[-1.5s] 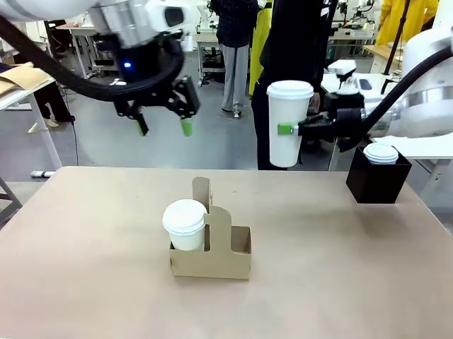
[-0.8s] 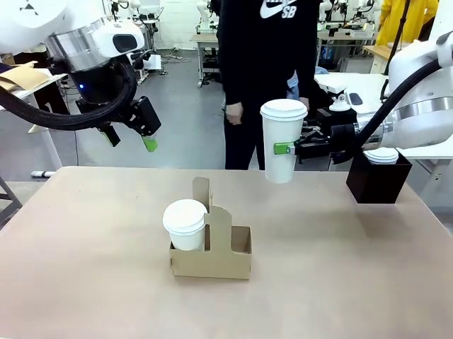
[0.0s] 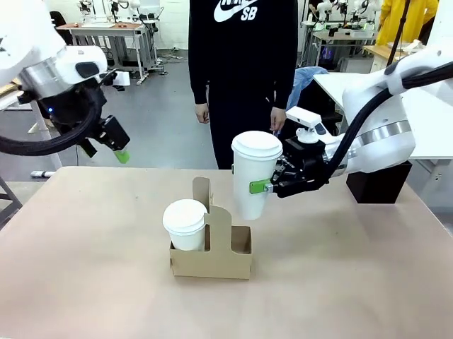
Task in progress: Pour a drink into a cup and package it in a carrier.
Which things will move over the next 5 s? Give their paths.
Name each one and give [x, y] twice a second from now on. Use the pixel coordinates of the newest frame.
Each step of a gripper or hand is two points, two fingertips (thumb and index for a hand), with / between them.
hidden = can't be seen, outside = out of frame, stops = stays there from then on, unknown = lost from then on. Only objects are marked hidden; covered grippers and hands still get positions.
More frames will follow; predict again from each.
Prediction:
white lidded paper cup: [254, 174] [250, 187] [245, 199] [240, 210] [238, 220] [237, 232] stops
hand on the left: [207, 120]/[204, 123] [205, 128]/[202, 132] [204, 136]/[200, 140] [198, 152]/[195, 157] [186, 165]/[183, 169] [182, 168]/[178, 172] [191, 166]/[188, 170] [201, 164]/[198, 168] [210, 163]/[207, 168] stops
hand on the right: [272, 129]/[276, 133] [277, 137]/[281, 141] [281, 145]/[286, 149] [277, 150]/[281, 155] [273, 157]/[277, 161] [274, 163]/[277, 168] [278, 165]/[281, 169] [286, 164]/[290, 168] [292, 164]/[296, 168] stops
robot's left gripper: [129, 161]/[99, 154] [120, 174]/[95, 164] stops
robot's right gripper: [237, 172]/[253, 188] [230, 188]/[246, 205] [226, 196]/[243, 213] [220, 207]/[237, 224] [220, 219]/[236, 235] [219, 232]/[236, 249] [220, 231]/[242, 253] [235, 218]/[255, 239] [267, 194]/[282, 215] [333, 176]/[334, 192] [377, 196]/[368, 209]

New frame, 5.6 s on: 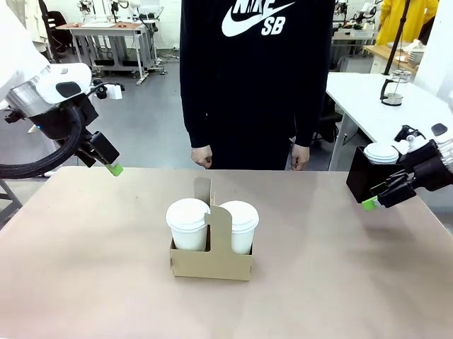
white lidded paper cup: [239, 235] [239, 235] [239, 235] [239, 223] [252, 180] [287, 127] [334, 99] [381, 88] [415, 87] [420, 91] [421, 94]
white lidded paper cup: [190, 232] [190, 232] [190, 232] [193, 221] [221, 183] [281, 132] [327, 102] [352, 89] [386, 89] [397, 92] [402, 93]
brown cardboard cup carrier: [212, 240] [212, 240] [212, 240] [214, 228] [236, 187] [285, 136] [329, 105] [365, 90] [399, 90] [408, 93] [411, 95]
hand on the left: [210, 163]/[207, 168] [213, 155]/[207, 163] [216, 161]/[207, 170] [221, 189]/[213, 192] [246, 145]/[238, 151] [295, 94]/[286, 102] [343, 67]/[337, 73] [383, 56]/[379, 61] [423, 55]/[419, 62] [428, 63]/[428, 67] [419, 76]/[425, 76]
hand on the right: [293, 166]/[297, 169] [292, 163]/[292, 167] [292, 159]/[289, 163] [289, 152]/[287, 157] [285, 149]/[283, 153] outside [275, 121]/[275, 126] outside outside outside outside

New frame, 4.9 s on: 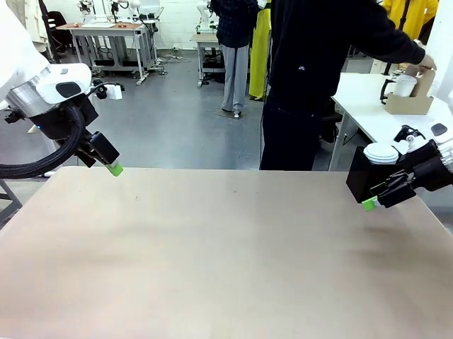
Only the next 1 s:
hand on the left: [429, 69]/[435, 69] [381, 103]/[382, 104] [332, 136]/[329, 139]

